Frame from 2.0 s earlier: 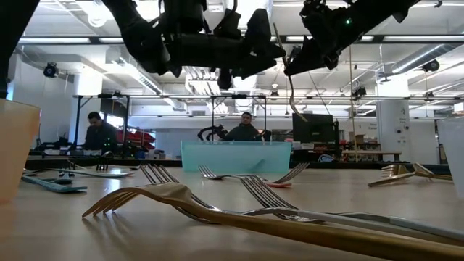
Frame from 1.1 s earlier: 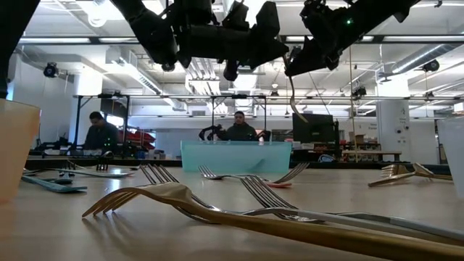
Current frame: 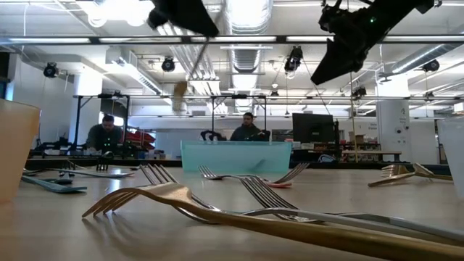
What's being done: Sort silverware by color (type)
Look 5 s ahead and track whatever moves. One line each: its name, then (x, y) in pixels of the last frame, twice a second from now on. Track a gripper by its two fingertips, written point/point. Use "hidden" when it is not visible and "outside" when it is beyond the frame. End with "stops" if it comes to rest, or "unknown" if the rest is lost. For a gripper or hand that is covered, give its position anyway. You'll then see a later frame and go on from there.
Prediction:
gold fork: (404, 175) (404, 175) (404, 175) (404, 175) (404, 175) (404, 175) (404, 175) (404, 176) (403, 176) (390, 152) (321, 67)
robot's left gripper: (213, 30)/(213, 30) outside outside outside outside (114, 47)/(110, 50) (139, 79)/(137, 81) (153, 79)/(153, 81) (158, 78)/(158, 80) (181, 49)/(185, 51) (246, 42)/(250, 42)
robot's right gripper: (313, 80)/(315, 83) (324, 105)/(327, 106) (334, 112)/(338, 113) (335, 112)/(339, 113) (336, 112)/(341, 114) (376, 134)/(380, 133) (404, 154)/(394, 153) (426, 171)/(412, 171) (412, 183)/(407, 182) (383, 150)/(383, 150) (317, 69)/(317, 69)

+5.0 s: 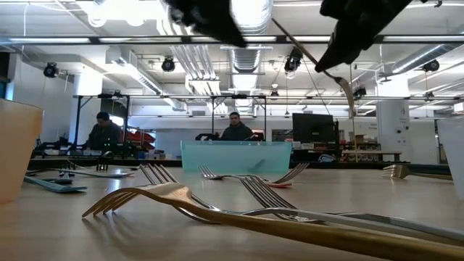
gold fork: (321, 67) (328, 70) (299, 39) (290, 45) (290, 43) (286, 41) (285, 40) (284, 43) (271, 43) (215, 34) (130, 9)
robot's left gripper: (246, 42)/(250, 42) (289, 3)/outside outside (274, 6)/(279, 1) (275, 10)/(283, 1) (276, 12)/(284, 3) (280, 8)/(280, 7) (280, 10)/(280, 10) (272, 14)/(272, 14) outside outside
robot's right gripper: (317, 69)/(317, 69) (324, 71)/(324, 71) (294, 41)/(294, 41) (286, 47)/(286, 47) (285, 44)/(285, 44) (281, 41)/(281, 41) (280, 40)/(280, 40) (280, 39)/(280, 40) (303, 51)/(303, 59) (329, 79)/(330, 84) (329, 91)/(330, 95)

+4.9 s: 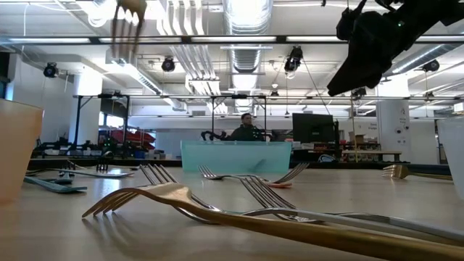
gold fork: (419, 173) (419, 173) (419, 173) (419, 173) (419, 173) (419, 173) (418, 173) (394, 156) (334, 112) (275, 69) (269, 57)
robot's left gripper: outside outside outside outside outside outside outside outside (129, 25)/(122, 24) (202, 42)/(205, 35) (253, 25)/(260, 17)
robot's right gripper: (329, 89)/(330, 93) (330, 106)/(331, 109) (334, 141)/(338, 142) (339, 151)/(343, 152) (406, 150)/(410, 151) (418, 165)/(422, 162) (433, 185)/(434, 180) (418, 172)/(418, 172) (310, 87)/(310, 87) (264, 53)/(264, 53) (242, 28)/(242, 28)

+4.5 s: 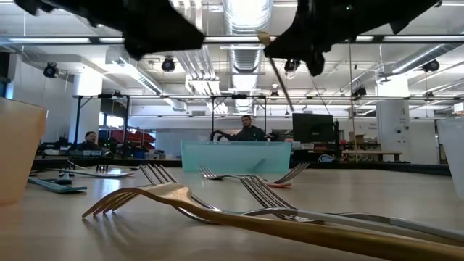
gold fork: (275, 69) (269, 57) (263, 45) (257, 33) (258, 33) (258, 32) (258, 31) hidden hidden hidden hidden
robot's left gripper: (202, 42)/(205, 35) (253, 25)/(260, 17) (241, 24)/(249, 18) (251, 17)/(258, 9) (252, 19)/(259, 11) (243, 22)/(252, 15) (248, 23)/(256, 15) (254, 18)/(254, 17) (239, 2)/(239, 2) outside outside
robot's right gripper: (264, 53)/(264, 53) (242, 28)/(242, 28) (249, 17)/(249, 17) (248, 6)/(248, 6) (249, 4)/(249, 4) (248, 4)/(248, 4) (249, 1)/(249, 1) (249, 1)/(249, 2) (268, 19)/(267, 31) (305, 50)/(304, 60) (301, 92)/(302, 100)

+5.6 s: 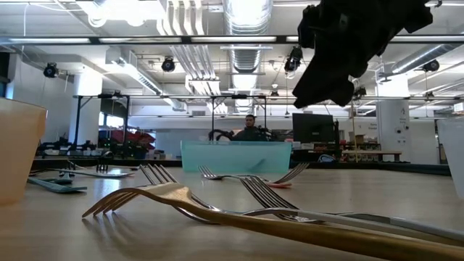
red-handled fork: (268, 177) (268, 177) (268, 177) (251, 176) (253, 176) (283, 132) (365, 74) (453, 102) (461, 115) hidden hidden
red-handled fork: (244, 178) (244, 178) (244, 178) (241, 178) (241, 178) (227, 180) (221, 181) stops
robot's right gripper: (296, 95)/(297, 104) (287, 103)/(288, 111) (259, 151)/(264, 153) (244, 177)/(250, 176) (247, 180)/(251, 179) (266, 146)/(266, 146) (387, 44)/(387, 44) outside outside (334, 95)/(333, 99) (263, 151)/(260, 152)

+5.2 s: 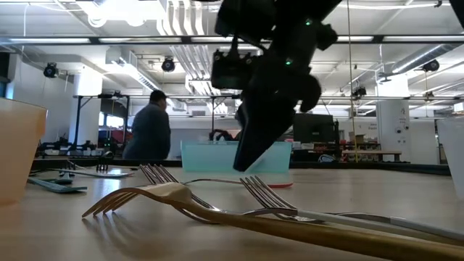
red-handled fork: (221, 181) (238, 158) (254, 136) (317, 98) (396, 62) hidden hidden hidden hidden hidden hidden
white plastic bin: (454, 155) (454, 155) (454, 155) (454, 155) (457, 151) (461, 145) hidden hidden hidden hidden hidden
robot's right gripper: (242, 167)/(240, 167) (218, 196)/(218, 194) (243, 180)/(243, 180) (308, 88)/(308, 88) (463, 78)/(463, 78) outside outside outside outside outside/(442, 61) outside/(435, 37)

